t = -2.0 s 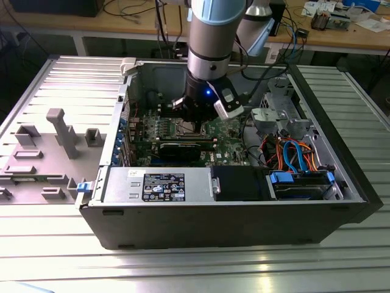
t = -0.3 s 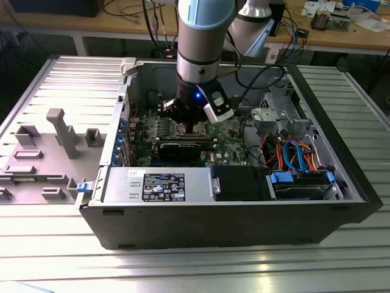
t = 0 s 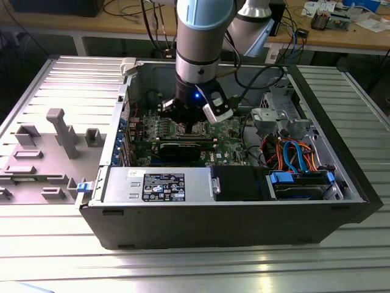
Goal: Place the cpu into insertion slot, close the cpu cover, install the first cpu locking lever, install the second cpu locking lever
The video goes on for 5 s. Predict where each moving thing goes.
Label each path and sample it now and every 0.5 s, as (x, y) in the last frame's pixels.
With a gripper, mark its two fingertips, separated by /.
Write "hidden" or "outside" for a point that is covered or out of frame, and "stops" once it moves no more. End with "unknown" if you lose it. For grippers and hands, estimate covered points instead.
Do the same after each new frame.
gripper: (189, 130)/(188, 130) (185, 130)/(185, 130) (181, 130)/(181, 130) (178, 130)/(178, 130) (177, 132)/(177, 132) (176, 133)/(176, 133) (175, 134)/(175, 134) stops

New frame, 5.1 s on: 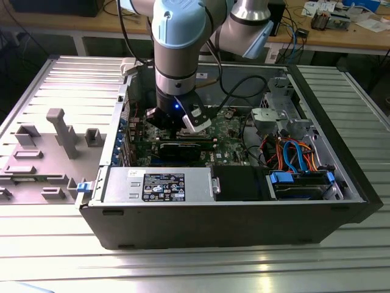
gripper: (174, 136)/(173, 136) (174, 137)/(173, 137) (174, 137)/(173, 137) (174, 137)/(173, 137) (173, 136)/(173, 136) (174, 136)/(173, 136) (173, 136)/(173, 137) (173, 134)/(173, 134) (174, 130)/(173, 130) (174, 126)/(173, 126) (174, 124)/(173, 124)

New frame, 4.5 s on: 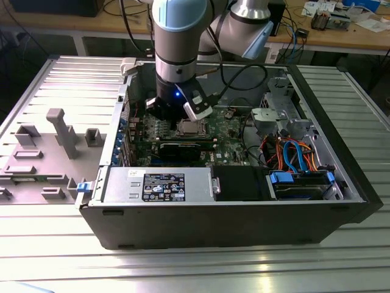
gripper: (174, 126)/(173, 126) (174, 124)/(173, 124) (174, 122)/(173, 122) (174, 122)/(173, 122) (174, 123)/(174, 123) (180, 124)/(179, 124) (185, 124)/(185, 124) (190, 124)/(190, 124) (197, 125)/(196, 125) stops

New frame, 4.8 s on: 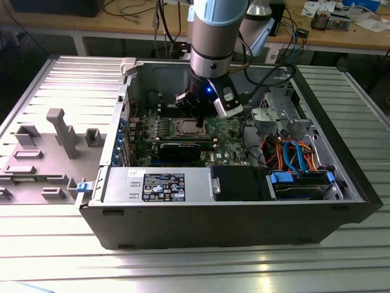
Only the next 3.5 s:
gripper: (200, 124)/(200, 124) (198, 123)/(198, 123) (196, 122)/(195, 122) (192, 120)/(192, 120) (189, 119)/(189, 119) stops

